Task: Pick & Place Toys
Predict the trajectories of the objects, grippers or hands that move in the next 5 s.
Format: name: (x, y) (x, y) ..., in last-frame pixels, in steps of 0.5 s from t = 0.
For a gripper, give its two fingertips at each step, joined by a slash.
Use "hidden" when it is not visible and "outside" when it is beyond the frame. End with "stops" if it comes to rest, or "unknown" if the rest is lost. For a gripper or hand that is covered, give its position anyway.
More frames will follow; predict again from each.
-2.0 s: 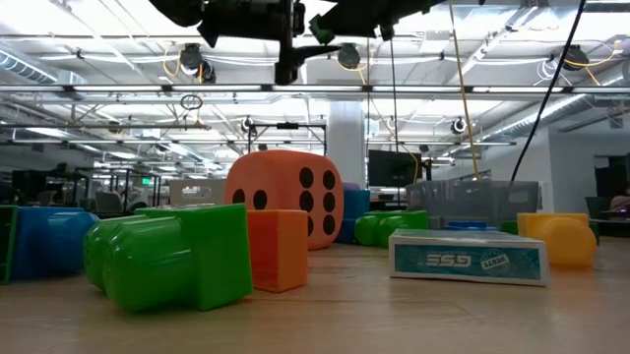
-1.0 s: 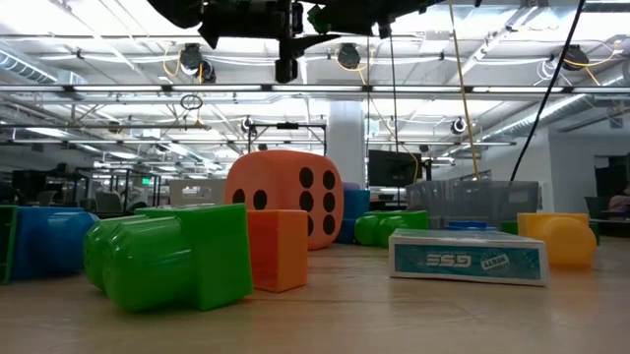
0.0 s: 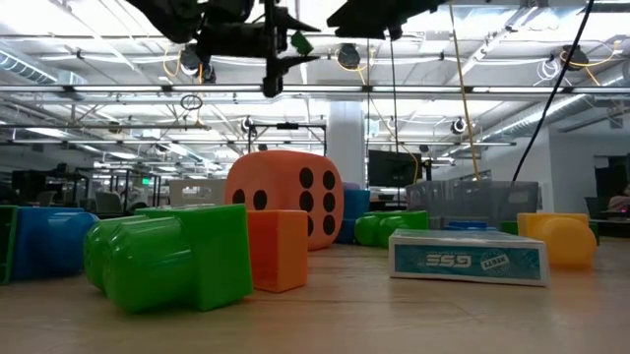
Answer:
small green block: (301, 43) (259, 98) (225, 142) hidden hidden hidden hidden hidden hidden hidden hidden
robot's left gripper: (320, 57)/(320, 32) (269, 138)/(278, 124) (229, 165)/(242, 162) (228, 197)/(241, 195) (228, 199)/(242, 198) (230, 198)/(246, 196) (233, 192)/(252, 186) (246, 128)/(258, 109) (256, 86)/(258, 54) (293, 3)/outside outside
robot's right gripper: (331, 21)/(339, 32) (334, 32)/(342, 43) (336, 41)/(345, 50) (340, 52)/(348, 59) (342, 56)/(350, 63) (343, 58)/(351, 65) (343, 60)/(351, 66) (340, 53)/(350, 64) (338, 30)/(348, 53) (450, 95)/(462, 112) (515, 175)/(536, 185)

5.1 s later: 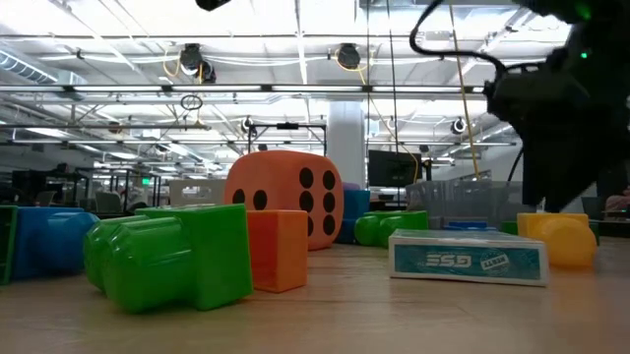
long green block: (549, 234) (549, 234) (558, 236) (505, 198) (427, 53) (418, 38) (420, 54) (420, 55) (418, 55) (417, 53) (383, 67)
robot's left gripper: outside outside outside outside outside (349, 56)/(368, 11) (388, 58)/(410, 13) (398, 76)/(423, 32) (402, 68)/(414, 46) (403, 64)/(413, 46) (392, 71)/(401, 54)
robot's right gripper: (519, 189)/(541, 198) (515, 208)/(538, 220) (532, 227)/(552, 234) (480, 188)/(495, 201) (392, 4)/(393, 31) (398, 23)/(401, 42) (402, 42)/(405, 57) (403, 43)/(406, 58) (402, 40)/(404, 57) (411, 19)/(409, 47) (433, 3)/(429, 30)

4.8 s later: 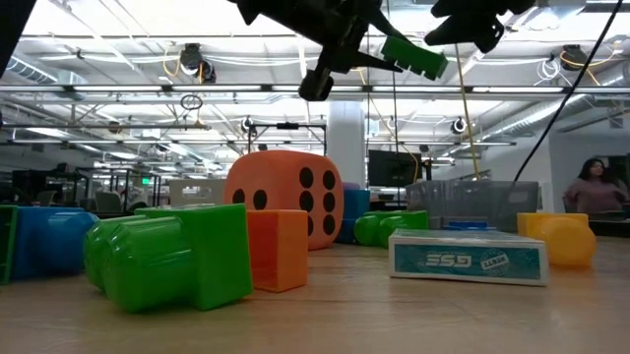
long green block: (413, 58) (339, 82) (235, 130) (211, 163) (211, 175) (215, 183) hidden hidden hidden hidden hidden
robot's left gripper: (400, 69)/(409, 51) (331, 89)/(340, 77) (233, 130)/(243, 127) (205, 156)/(214, 155) (212, 175)/(221, 172) (217, 187)/(226, 183) (219, 188)/(231, 184) (224, 180)/(245, 169) (244, 97)/(256, 77) outside outside
robot's right gripper: (426, 8)/(422, 35) (439, 24)/(436, 50) (448, 69)/(450, 92) (445, 79)/(448, 100) (436, 88)/(442, 106) (436, 88)/(442, 106) (432, 92)/(440, 110) stops

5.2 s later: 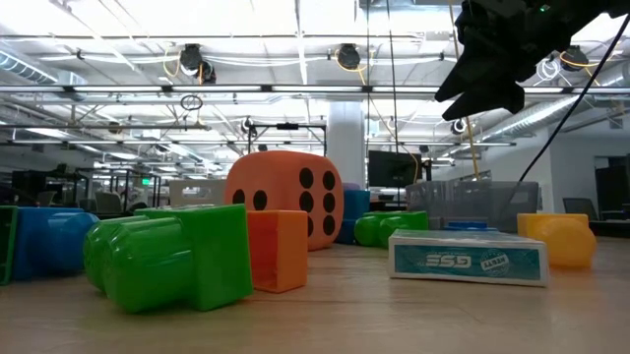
robot's left gripper: outside outside (122, 75)/(128, 5) (106, 101)/(110, 37) (175, 71)/(179, 12) (253, 40)/outside (274, 85)/(295, 56) (287, 94)/(317, 71) (297, 91)/(328, 65) (275, 127)/(325, 91) (268, 151)/(319, 122)
robot's right gripper: (432, 92)/(440, 111) (432, 92)/(440, 111) (427, 86)/(436, 106) (395, 8)/(400, 41) outside outside outside outside/(415, 3) outside/(420, 19) stops

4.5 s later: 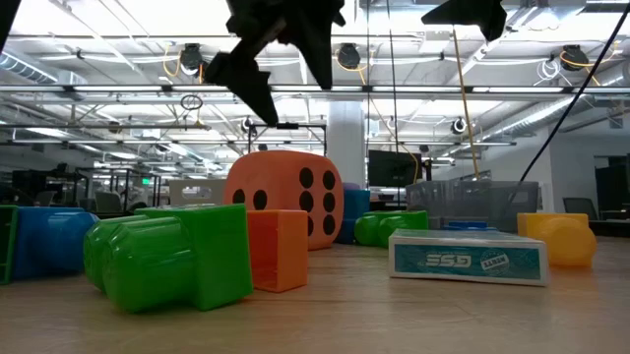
robot's left gripper: (275, 127)/(325, 91) (268, 151)/(319, 122) (272, 160)/(323, 129) (276, 177)/(329, 151) (268, 175)/(313, 153) (260, 170)/(316, 142) (253, 167)/(317, 138) (269, 126)/(316, 87) (287, 110)/(286, 73) (294, 128)/(275, 104) (301, 149)/(290, 135)
robot's right gripper: outside/(420, 17) outside/(420, 17) outside/(420, 17) outside/(421, 19) outside/(421, 20) outside/(424, 26) (421, 0)/(424, 27) (422, 8)/(425, 33) (423, 13)/(427, 38) stops

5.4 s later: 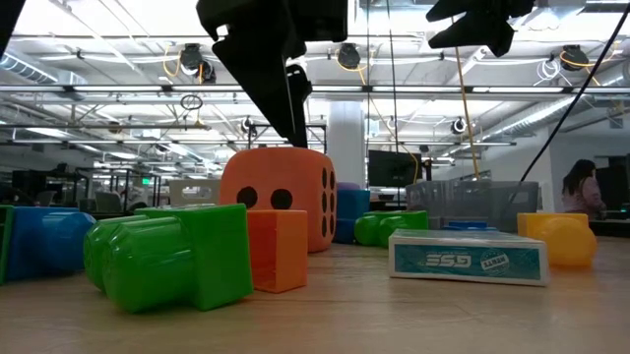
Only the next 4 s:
large orange die: (278, 201) (281, 198) (282, 195) (282, 195) (270, 193) (263, 191) (264, 178) (270, 155) (280, 130)
robot's left gripper: (301, 151)/(288, 136) (302, 172)/(283, 161) (286, 196)/(266, 176) (282, 199)/(272, 176) (282, 172)/(277, 153) (275, 165)/(272, 154) (271, 158)/(269, 147) (294, 103)/(294, 95) (284, 107)/(282, 106)

